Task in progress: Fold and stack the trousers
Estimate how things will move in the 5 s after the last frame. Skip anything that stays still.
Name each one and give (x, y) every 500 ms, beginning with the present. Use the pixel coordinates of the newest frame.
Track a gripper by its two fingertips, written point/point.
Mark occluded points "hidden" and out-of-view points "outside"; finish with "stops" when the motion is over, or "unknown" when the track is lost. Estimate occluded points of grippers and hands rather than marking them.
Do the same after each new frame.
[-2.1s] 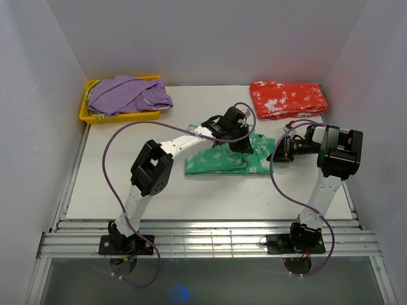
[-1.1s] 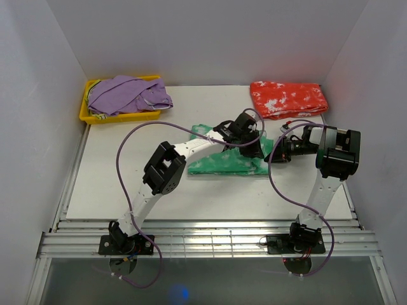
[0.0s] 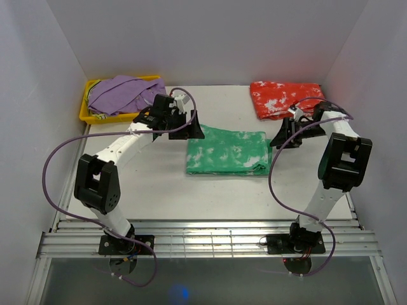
robot's left gripper: (188, 138)/(204, 137) (176, 157)/(189, 154) (188, 161)/(191, 158) (192, 159)/(193, 159) (181, 136)/(188, 135) (203, 137)/(208, 133) (198, 136)/(202, 132) (203, 160)/(208, 158) (206, 148)/(215, 158) (230, 152)/(232, 173) (245, 167)/(244, 180)
robot's right gripper: (270, 145)/(276, 148) (262, 152)/(268, 154) (262, 149)/(262, 149) (269, 164)/(269, 164) (278, 141)/(285, 142) (250, 145)/(255, 148) (253, 144)/(257, 146) (253, 174)/(256, 178) (264, 152)/(274, 150) (282, 139)/(299, 134) (287, 148)/(301, 152)

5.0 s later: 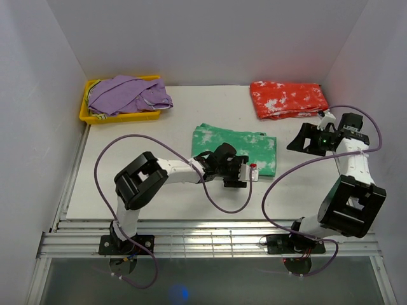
green tie-dye trousers: (233, 152) (236, 149) (233, 147) (231, 145) (230, 144) (229, 144) (229, 146) (229, 149) (230, 151) stops
robot's left gripper: (243, 167)/(242, 183) (249, 169)/(249, 169) (247, 162)/(247, 162) (243, 158)/(243, 158) (244, 158)/(246, 167) (245, 155)/(246, 161) (246, 156)/(246, 159) (244, 164)/(245, 166) (244, 162)/(245, 164) stops
robot's right gripper: (287, 147)/(302, 150) (285, 156)/(296, 165) (283, 159)/(291, 170) (275, 158)/(281, 170) (275, 154)/(281, 165) (275, 154)/(281, 165) (275, 152)/(281, 164) (267, 153)/(272, 164) (262, 153)/(265, 164) (252, 150)/(254, 162) (251, 151)/(254, 163)

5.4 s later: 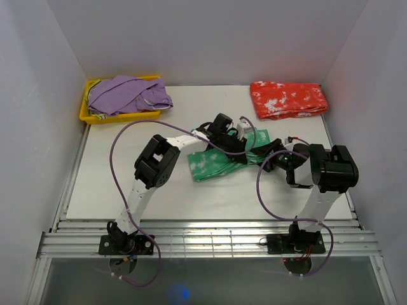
green tie-dye trousers: (227, 153) (225, 153) (228, 125) (243, 104) (259, 89) (268, 82) (274, 83) (279, 88) (283, 92) (284, 93) (287, 93)
robot's left gripper: (246, 163)/(248, 164) (197, 149)/(206, 151) (186, 169)/(196, 165) (187, 164)/(198, 161) (188, 165)/(198, 162) (187, 167)/(197, 164) stops
robot's right gripper: (250, 149)/(253, 158) (252, 151)/(253, 153) (251, 115)/(253, 115) (259, 96)/(262, 95) (280, 74)/(283, 73) (285, 71)/(288, 70) (293, 74)/(296, 74) (303, 84)/(306, 84) (309, 97)/(312, 97) (311, 97)/(315, 97) (314, 94)/(331, 96)

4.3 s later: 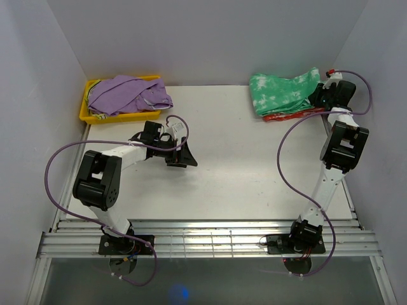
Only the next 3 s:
robot's left gripper: (187, 166)/(197, 164) (187, 167)/(197, 165) (187, 167)/(197, 166) (187, 164)/(197, 164) (188, 164)/(197, 165) (186, 164)/(196, 165) (178, 141)/(190, 143)
robot's right gripper: (310, 98)/(314, 98) (312, 96)/(315, 97) (315, 95)/(333, 96) (311, 82)/(330, 74) (282, 112)/(293, 99) (273, 110)/(284, 97) (271, 100)/(285, 90)

